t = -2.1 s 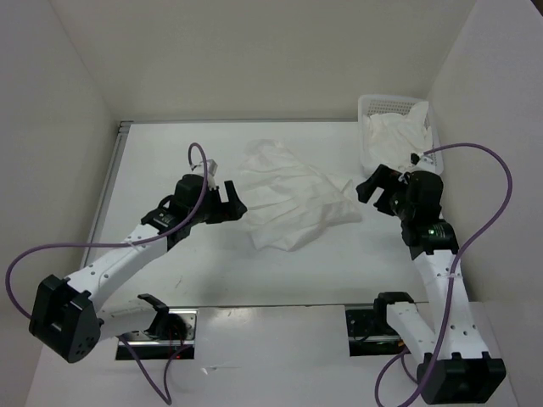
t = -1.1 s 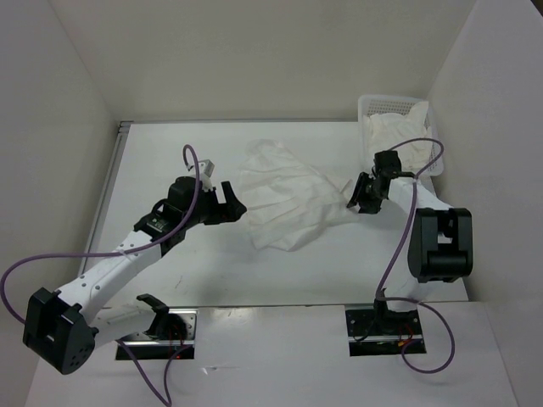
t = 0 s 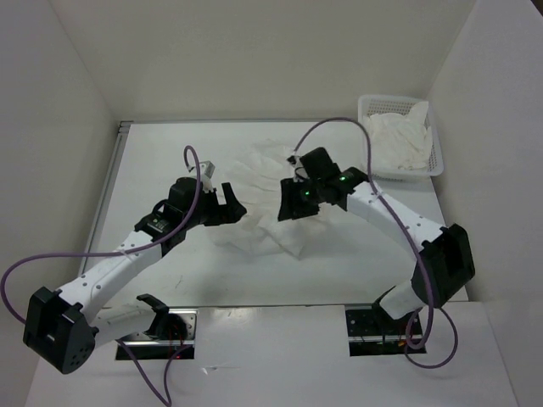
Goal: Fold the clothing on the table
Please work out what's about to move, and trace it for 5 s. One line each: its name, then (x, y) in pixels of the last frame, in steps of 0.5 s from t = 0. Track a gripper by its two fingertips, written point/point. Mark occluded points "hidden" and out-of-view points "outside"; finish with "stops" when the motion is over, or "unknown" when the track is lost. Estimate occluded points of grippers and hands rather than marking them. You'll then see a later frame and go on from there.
white pleated skirt: (271, 203) (271, 203) (271, 203) (271, 203) (272, 203) (300, 190) (331, 180) (331, 183) (309, 146) (280, 127) (282, 167)
robot's left gripper: (221, 211)/(245, 209) (238, 224)/(261, 228) (260, 218)/(285, 224) (267, 218)/(291, 224) (265, 219)/(289, 225) (263, 220)/(288, 226) (262, 221)/(287, 227) (264, 217)/(286, 219) (256, 201)/(273, 198) (240, 196)/(257, 192) (241, 200)/(258, 196)
robot's right gripper: (280, 217)/(292, 216) (315, 210)/(328, 212) (312, 217)/(325, 219) (311, 209)/(323, 211) (312, 216)/(312, 216) (325, 173)/(325, 173) (345, 122)/(345, 122) (339, 124)/(339, 124) (299, 116)/(299, 116) (300, 34)/(300, 34) (314, 189)/(314, 189)

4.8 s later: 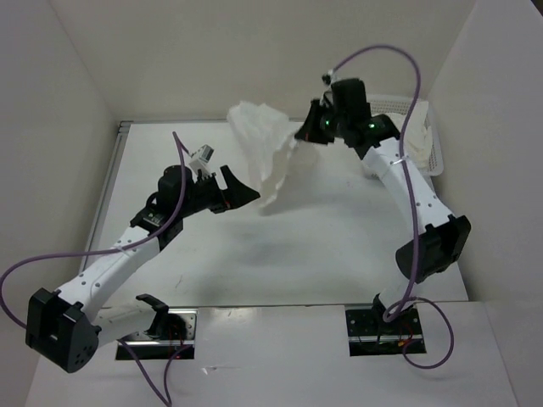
white pleated skirt: (271, 151) (294, 187) (301, 194) (316, 195) (322, 167) (274, 124) (264, 158) (273, 175) (286, 189) (290, 193) (293, 193)
robot's left gripper: (241, 198)/(258, 194) (246, 219)/(263, 214) (256, 236)/(273, 230) (259, 229)/(275, 224) (261, 220)/(274, 212) (224, 196)/(233, 186) (224, 202)/(234, 191) (227, 212)/(237, 200) (233, 237)/(244, 226) (250, 234)/(255, 228) (269, 232)/(273, 227)
robot's right gripper: (298, 135)/(298, 135) (334, 207)/(334, 207) (345, 215)/(345, 215) (343, 174)/(343, 174) (321, 109)/(321, 109) (266, 58)/(266, 58) (268, 119)/(268, 119) (319, 198)/(319, 198) (336, 208)/(336, 208) (340, 210)/(340, 210) (341, 212)/(341, 212)

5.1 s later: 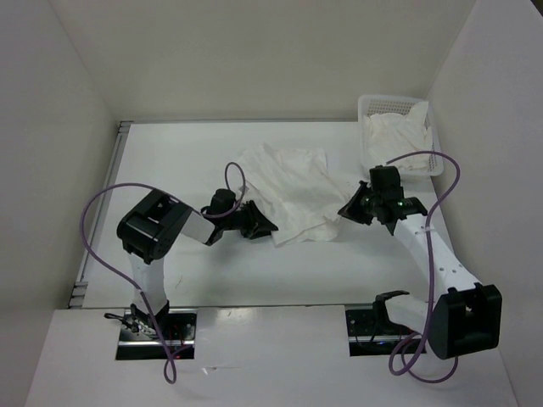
white pleated skirt: (294, 193) (291, 190) (262, 211) (266, 229) (266, 203) (263, 137) (270, 202) (272, 213) (270, 198) (283, 194) (287, 188)
robot's left gripper: (274, 232)/(277, 228) (268, 222)/(268, 222) (224, 173)/(224, 173) (224, 192)/(224, 192) (223, 159)/(223, 159) (212, 113)/(212, 113) (224, 236)/(224, 236) (218, 243)/(218, 243) (222, 195)/(222, 195) (245, 176)/(248, 169) (239, 141)/(246, 126)
robot's right gripper: (341, 212)/(341, 212) (342, 208)/(342, 208) (340, 193)/(340, 193) (334, 207)/(334, 207) (325, 160)/(325, 160) (326, 112)/(326, 112) (325, 230)/(325, 230) (322, 259)/(322, 259) (317, 217)/(317, 217) (317, 186)/(326, 194) (322, 147)/(335, 155)

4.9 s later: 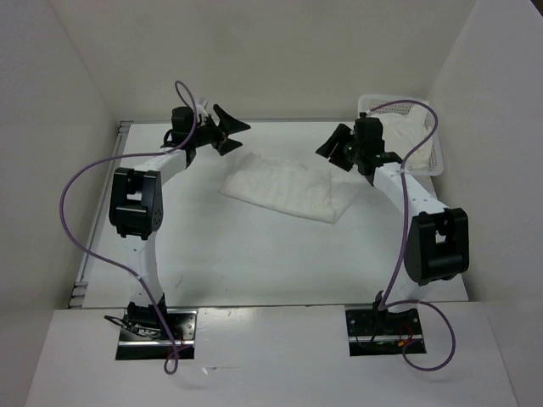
white pleated skirt: (287, 188) (287, 188) (287, 188) (285, 188) (293, 200) (300, 214) (303, 219) (304, 218) (296, 213) (286, 209) (276, 204)
robot's left gripper: (242, 143)/(249, 127) (257, 161)/(268, 151) (263, 185)/(274, 174) (263, 185)/(274, 173) (265, 196)/(277, 184) (293, 213)/(305, 202) (286, 217)/(301, 207) (291, 222)/(308, 215) (290, 223)/(307, 216) (270, 213)/(291, 206) (234, 185)/(254, 177)
robot's right gripper: (319, 151)/(330, 159) (333, 175)/(350, 188) (328, 205)/(344, 218) (326, 203)/(331, 208) (330, 222)/(330, 222) (332, 236)/(332, 236) (332, 235)/(332, 235) (333, 230)/(333, 230) (294, 199)/(294, 199) (292, 203)/(292, 203) (294, 204)/(294, 204)

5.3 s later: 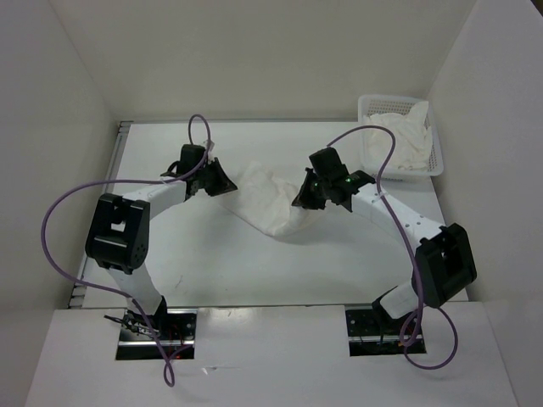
white pleated skirt: (270, 202) (276, 204) (281, 207) (276, 205) (272, 204) (270, 204) (270, 205) stops
robot's left gripper: (236, 187)/(236, 187) (242, 199)/(242, 199) (249, 204)/(249, 204) (249, 206)/(249, 206) (248, 207)/(248, 207) (238, 204)/(238, 204) (231, 162)/(231, 162) (253, 183)/(253, 183) (252, 201)/(252, 201) (251, 207)/(251, 207) (248, 171)/(249, 171)
robot's right gripper: (294, 204)/(294, 204) (299, 207)/(299, 207) (293, 197)/(293, 197) (256, 188)/(256, 188) (235, 191)/(248, 194) (248, 150)/(257, 151) (279, 184)/(279, 184) (280, 194)/(280, 194) (281, 202)/(281, 202) (281, 202)/(281, 202) (313, 151)/(313, 151)

